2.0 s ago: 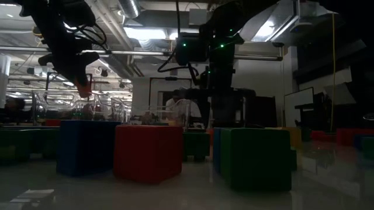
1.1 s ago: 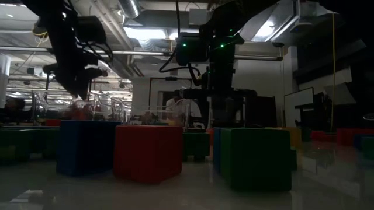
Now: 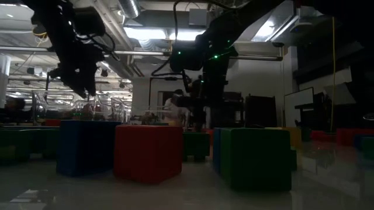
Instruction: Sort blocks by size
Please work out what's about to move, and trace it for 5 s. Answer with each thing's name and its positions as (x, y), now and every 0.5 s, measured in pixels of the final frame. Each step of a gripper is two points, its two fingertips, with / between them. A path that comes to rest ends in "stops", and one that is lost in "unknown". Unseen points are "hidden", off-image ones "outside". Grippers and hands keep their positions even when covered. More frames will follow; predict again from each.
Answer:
orange-red toy brick: (209, 135) (142, 107) (118, 82) (113, 75) (113, 77) (111, 77) (103, 69) (91, 87) (84, 105) (82, 110) (79, 115)
robot's left gripper: (86, 97)/(94, 95) (90, 85)/(98, 76) (97, 74)/(106, 60) (105, 78)/(113, 63) (111, 88)/(117, 80) (112, 86)/(115, 81) (106, 68)/(109, 64) (85, 74)/(89, 74) (84, 85)/(93, 85) (84, 86)/(93, 86) (80, 88)/(89, 88)
robot's right gripper: (197, 133)/(207, 133) (136, 101)/(143, 108) (118, 85)/(125, 87) (113, 78)/(120, 81) (114, 79)/(121, 82) (120, 79)/(131, 83) (180, 71)/(188, 79) (243, 78)/(251, 84) (285, 78)/(294, 79) (271, 108)/(288, 108) (269, 126)/(288, 126)

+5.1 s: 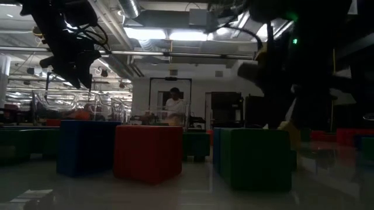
yellow toy brick: (283, 135) (263, 126) (230, 106) (165, 58) (148, 49) (148, 51) (148, 52) (140, 51) (114, 53) (93, 86) (78, 113)
robot's left gripper: (80, 88)/(89, 88) (83, 89)/(92, 87) (101, 71)/(107, 61) (118, 42)/(119, 23) (137, 49)/(141, 30) (144, 63)/(150, 44) (147, 59)/(151, 47) (141, 58)/(144, 49) (113, 56)/(116, 50) (80, 75)/(87, 73) (77, 86)/(88, 84)
robot's right gripper: (272, 130)/(292, 130) (274, 145)/(290, 145) (225, 101)/(235, 101) (162, 60)/(170, 62) (146, 51)/(154, 55) (147, 53)/(154, 56) (147, 52)/(155, 55) (149, 29)/(160, 41) (163, 61)/(164, 68) (169, 121)/(164, 116) (175, 130)/(168, 125)

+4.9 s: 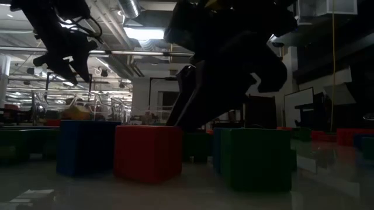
long yellow toy brick: hidden hidden hidden hidden hidden (115, 89) (110, 51) (108, 44) (108, 48) (106, 55) (105, 59)
robot's left gripper: (77, 84)/(88, 82) (79, 87)/(90, 85) (82, 87)/(93, 84) (86, 87)/(96, 83) (107, 75)/(115, 67) (112, 62)/(116, 47) (104, 53)/(105, 34) (112, 54)/(112, 33) (118, 55)/(119, 52) (119, 59)/(119, 56) (101, 73)/(102, 72)
robot's right gripper: (173, 128)/(166, 124) (178, 143)/(169, 135) (172, 148)/(161, 137) (173, 149)/(160, 141) (168, 145)/(162, 142) (138, 82)/(137, 80) (129, 51)/(132, 46) (126, 45)/(129, 41) (125, 46)/(128, 41) (125, 45)/(132, 39) (144, 61)/(151, 55)

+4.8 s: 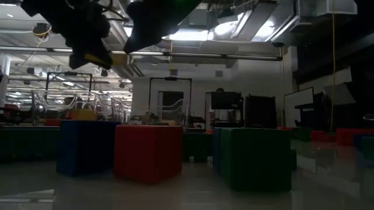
long yellow toy brick: (105, 59) hidden (75, 115) stops
blue toy brick: hidden hidden hidden hidden (174, 97) (166, 91) (153, 81) (140, 71) (132, 65) (127, 62) (123, 66)
robot's left gripper: (109, 69)/(110, 67) (94, 76)/(96, 75) (89, 83)/(97, 83) (86, 85)/(94, 85) (97, 83)/(103, 74) (120, 65)/(125, 51) (125, 74)/(130, 60) (125, 71)/(131, 56) (126, 70)/(132, 55) (127, 67)/(130, 60) (121, 72)/(123, 67)
robot's right gripper: (127, 46)/(137, 41) (194, 94)/(203, 92) (236, 115)/(249, 112) (237, 145)/(251, 142) (202, 122)/(210, 120) (134, 72)/(144, 73) (132, 71)/(141, 70) (137, 75)/(146, 74) (124, 63)/(134, 63) (125, 62)/(134, 62) (117, 57)/(136, 59)

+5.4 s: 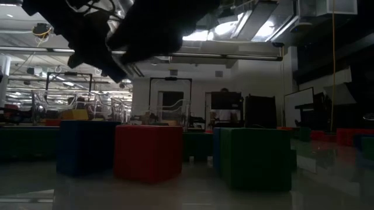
blue toy brick: (111, 69) (93, 84) (74, 100) (56, 116) stops
long red toy brick: hidden hidden hidden hidden hidden hidden (101, 55) (98, 50) (99, 52) (99, 63) (96, 71)
robot's left gripper: (112, 71)/(114, 68) (94, 71)/(98, 70) (81, 81)/(90, 81) (90, 84)/(98, 81) (96, 73)/(100, 63) (103, 57)/(103, 44) (102, 57)/(102, 45) (102, 55)/(103, 47) (105, 59)/(105, 56) (110, 68)/(111, 67) (98, 77)/(100, 77)
robot's right gripper: (110, 48)/(122, 61) (116, 127)/(123, 123) (126, 143)/(129, 140) (127, 143)/(128, 141) (121, 63)/(125, 59) (123, 62)/(127, 58) (116, 57)/(121, 54) (110, 47)/(115, 44) (114, 46)/(124, 41) (153, 81)/(168, 81) (222, 124)/(217, 116)

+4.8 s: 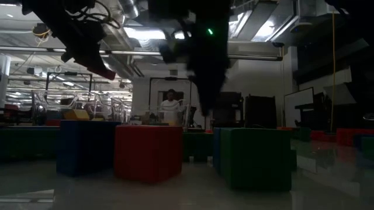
long red toy brick: (98, 69) (93, 75) (85, 78) hidden hidden hidden hidden hidden hidden hidden hidden
robot's left gripper: (103, 73)/(105, 73) (97, 78)/(98, 77) (87, 78)/(91, 79) (85, 80)/(92, 80) (88, 82)/(95, 81) (101, 73)/(106, 71) (106, 63)/(108, 57) (79, 67)/(81, 54) (44, 88)/(47, 75) (44, 89)/(48, 76) (48, 87)/(54, 73)
robot's right gripper: (208, 112)/(209, 106) (216, 133)/(212, 125) (214, 140)/(212, 136) (180, 113)/(181, 110) (158, 89)/(163, 87) (164, 92)/(169, 90) (160, 87)/(166, 85) (162, 88)/(168, 86) (160, 88)/(166, 87) (163, 90)/(170, 88) (157, 91)/(167, 91)

